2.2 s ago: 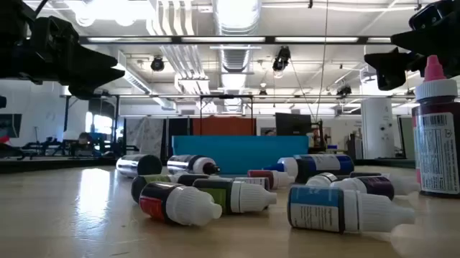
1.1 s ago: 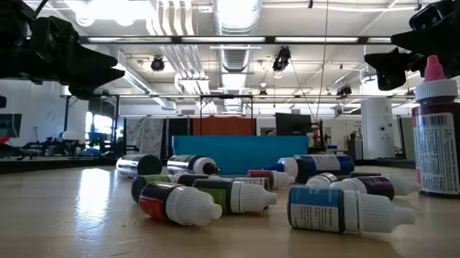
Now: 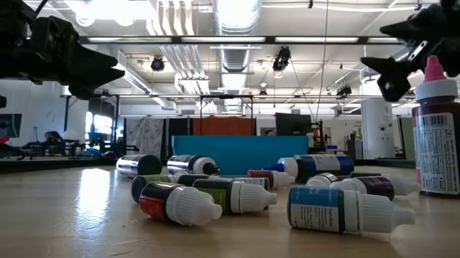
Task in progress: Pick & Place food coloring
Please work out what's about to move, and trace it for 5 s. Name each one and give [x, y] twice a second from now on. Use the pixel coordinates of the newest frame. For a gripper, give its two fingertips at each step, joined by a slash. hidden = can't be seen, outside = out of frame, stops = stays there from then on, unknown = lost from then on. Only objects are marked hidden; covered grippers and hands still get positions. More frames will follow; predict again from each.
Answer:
large pink-capped food coloring bottle: [438, 133] [438, 133] [438, 133] [438, 133] [438, 133] [438, 133] [438, 133] [438, 133] [401, 116] [331, 96] [286, 110]
robot's right gripper: [378, 32]/[361, 60] [362, 31]/[355, 61] [359, 60]/[365, 89] [424, 48]/[416, 72] outside/[442, 66] outside/[430, 74] outside/[414, 95] [457, 95]/[417, 108] [446, 97]/[424, 104] [304, 53]/[306, 56] [283, 99]/[286, 99]

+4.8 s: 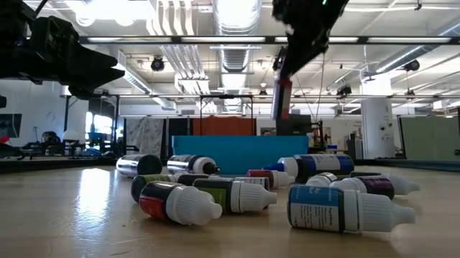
large pink-capped food coloring bottle: [282, 91] [292, 139] [292, 140] [292, 142] [292, 142] [292, 142] hidden hidden [292, 142] stops
large blue-capped food coloring bottle: [313, 168] [313, 168] [313, 168] [313, 168] [314, 168] [316, 168] [321, 168] [328, 168] [307, 125] [296, 44] [326, 91]
robot's right gripper: [282, 77]/[285, 77] [290, 118]/[293, 119] [292, 122]/[296, 124] [326, 100]/[314, 103] [316, 120]/[291, 120] [296, 172]/[276, 163] [301, 177]/[285, 170] [313, 178]/[298, 174] [271, 120]/[271, 121] [285, 28]/[293, 32] [320, 84]/[328, 87]

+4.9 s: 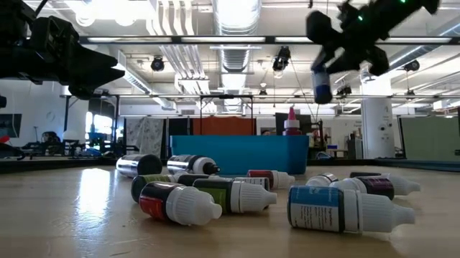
large blue-capped food coloring bottle: [321, 81] [350, 131] [354, 138] [355, 141] [351, 147] [347, 158] [346, 163] [346, 163] [343, 144] [350, 124] [364, 138]
robot's right gripper: [312, 71]/[320, 75] [336, 116]/[345, 119] [339, 125]/[349, 128] [338, 125]/[346, 129] [336, 125]/[350, 131] [342, 146]/[359, 153] [328, 157]/[345, 163] [321, 169]/[336, 172] [327, 162]/[335, 164] [337, 109]/[345, 109] [355, 130]/[364, 130]

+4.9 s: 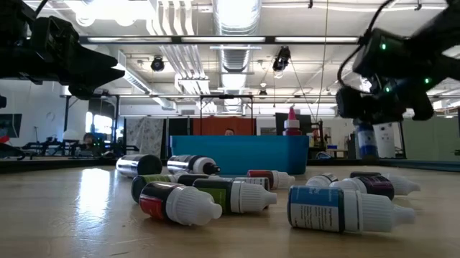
large blue-capped food coloring bottle: [365, 138] [362, 139] [359, 141] [356, 144] [355, 146] [358, 146] stops
robot's right gripper: [354, 123]/[364, 124] [341, 126]/[351, 125] [343, 123]/[353, 121] [343, 130]/[354, 129] [332, 135]/[348, 133] [342, 136]/[364, 133] [352, 145]/[382, 147] [356, 111]/[384, 112] [349, 124]/[376, 127] [354, 137]/[372, 138] [354, 135]/[369, 135]

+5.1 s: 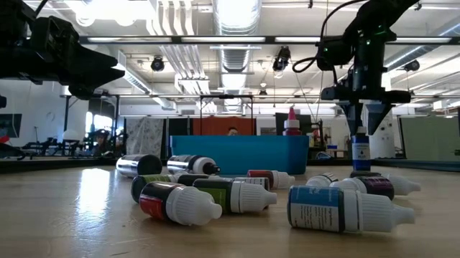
large blue-capped food coloring bottle: [360, 146] [360, 146] [360, 146] [360, 146] [361, 146] [361, 145] [351, 134] [301, 107] [277, 118] [276, 129] [278, 139]
robot's right gripper: [353, 135]/[369, 135] [348, 128]/[364, 128] [351, 131]/[370, 131] [352, 131]/[369, 131] [353, 131]/[368, 131] [355, 131]/[365, 132] [348, 121]/[356, 122] [296, 80]/[302, 82] [273, 94]/[279, 96] [274, 124]/[280, 124] [275, 123]/[284, 124]

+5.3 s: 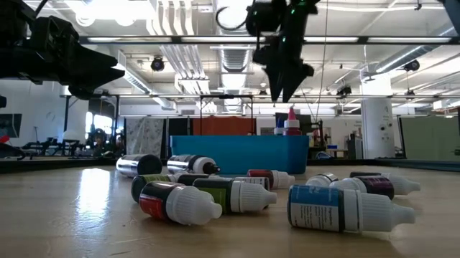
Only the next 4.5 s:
robot's right gripper: [275, 101]/[285, 103] [328, 60]/[327, 68] [423, 100]/[413, 111] [446, 131]/[443, 147] [437, 135]/[438, 150] [418, 137]/[420, 150] [407, 139]/[410, 150] [404, 139]/[407, 150] [393, 139]/[398, 148] [431, 122]/[433, 145]

